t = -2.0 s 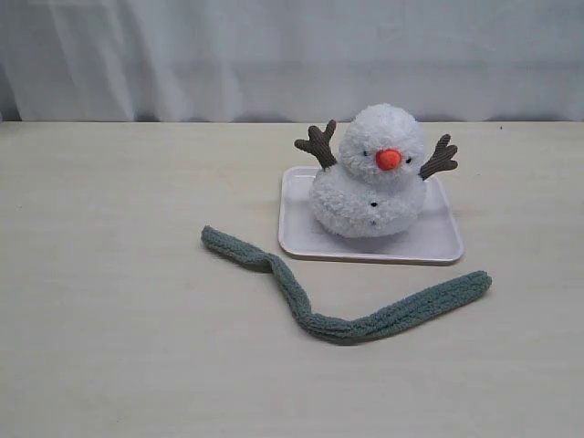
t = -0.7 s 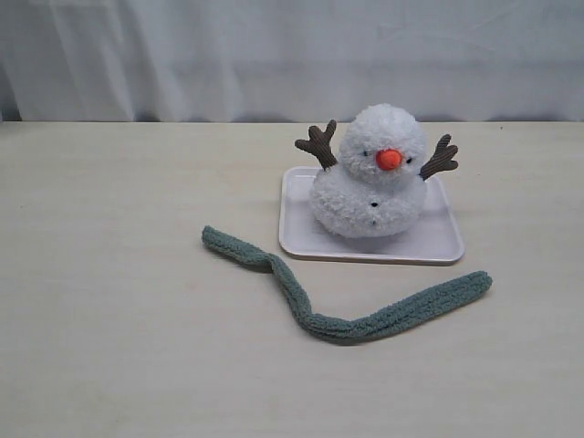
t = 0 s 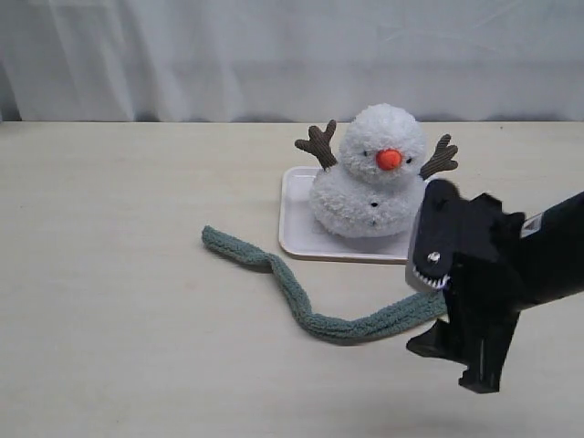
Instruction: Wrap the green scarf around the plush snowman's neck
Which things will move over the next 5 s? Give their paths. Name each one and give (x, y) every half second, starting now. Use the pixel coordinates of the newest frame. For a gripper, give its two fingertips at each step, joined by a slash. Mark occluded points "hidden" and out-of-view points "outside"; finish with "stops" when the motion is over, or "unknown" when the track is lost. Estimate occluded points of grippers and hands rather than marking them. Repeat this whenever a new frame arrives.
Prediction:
green scarf: (347, 294) (347, 294) (347, 294) (313, 256) (385, 188) (398, 161) (389, 145) (382, 134) (387, 141) (391, 149) (389, 158)
robot's right gripper: (412, 345)/(421, 272) (387, 356)/(394, 293) (385, 342)/(388, 306) (350, 279)/(350, 274) (403, 59)/(407, 51) (397, 29)/(400, 23) (422, 49)/(426, 45) (376, 52)/(379, 49) (404, 91)/(408, 89) (410, 75)/(414, 73) (452, 88)/(456, 86)

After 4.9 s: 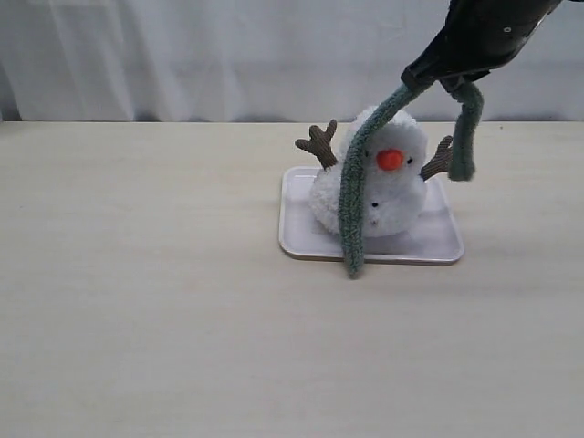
green scarf: (394, 155) (370, 170) (369, 167) (370, 168) (372, 174) (368, 178) (361, 178) (361, 177) (362, 175) stops
white plush snowman: (372, 175) (372, 175) (372, 175) (372, 176) (372, 178) (367, 181) (360, 183) stops
white rectangular tray: (370, 215) (370, 215) (370, 215) (370, 215) (370, 215) (365, 218) (356, 223) stops
robot's right gripper: (445, 84)/(449, 81) (412, 113)/(416, 112) (409, 76)/(413, 75) (383, 89)/(387, 89) (416, 112)/(420, 111) (401, 153)/(418, 146) (411, 167)/(439, 152) (382, 109)/(385, 109) (378, 112)/(381, 112) (375, 111)/(377, 110) (396, 86)/(418, 82)

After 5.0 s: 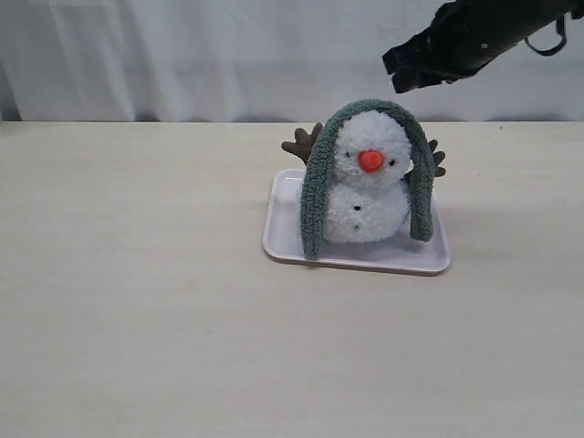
green scarf: (362, 172) (362, 172) (362, 172) (361, 175) (360, 179) (360, 180) (361, 179) (361, 179) (364, 180) (365, 183) (364, 185)
robot's right gripper: (396, 86)/(418, 82) (409, 118)/(433, 116) (392, 119)/(412, 116) (387, 114)/(389, 114) (402, 147)/(404, 147) (401, 103)/(426, 104) (346, 125)/(373, 111) (320, 111)/(335, 104) (336, 126)/(339, 125) (317, 156)/(320, 155) (320, 141)/(322, 140)

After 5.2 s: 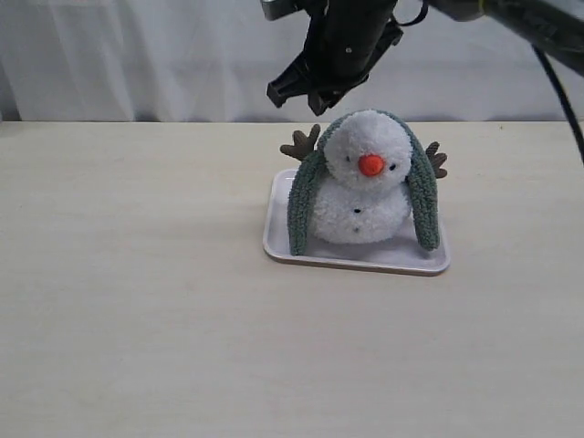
green scarf: (362, 183) (362, 183) (362, 183) (363, 189) (363, 195) stops
robot's right gripper: (314, 109)/(325, 103) (382, 91)/(417, 80) (411, 193)/(441, 184) (405, 220)/(428, 212) (420, 227)/(423, 226) (418, 245)/(421, 245) (422, 194)/(441, 190) (422, 138)/(425, 137) (409, 174)/(412, 173) (412, 111)/(415, 111) (363, 74)/(366, 72)

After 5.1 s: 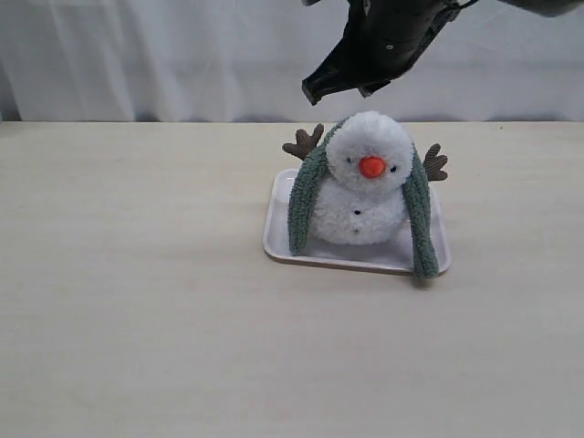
robot's right gripper: (361, 88)/(364, 86) (313, 118)/(316, 117) (329, 106)/(332, 104) (339, 65)/(343, 64) (337, 113)/(340, 112) (334, 126)/(337, 125) (332, 151)/(334, 150) (301, 111)/(317, 106) (266, 207)/(307, 196) (257, 240)/(306, 233) (261, 243)/(305, 238)

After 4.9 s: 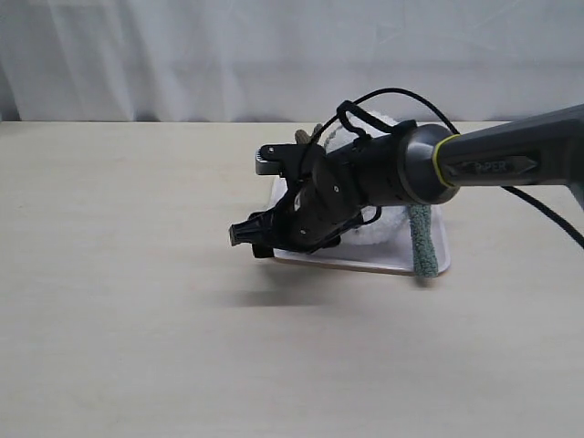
green scarf: (361, 194) (370, 191) (370, 191) (385, 188) (397, 190) (406, 192) (406, 192) (404, 193) stops
white plush snowman: (363, 181) (374, 176) (375, 175) (382, 174) (383, 178) stops
white rectangular tray: (356, 223) (366, 219) (366, 219) (374, 214) stops
robot's right gripper: (255, 245)/(300, 240) (274, 233)/(319, 228) (274, 238)/(303, 236) (308, 233)/(311, 232) (385, 264)/(388, 262) (414, 266)/(416, 263) (413, 266)/(417, 261) (402, 298)/(430, 264) (315, 238)/(360, 214) (328, 253)/(372, 235) (349, 258)/(365, 250)

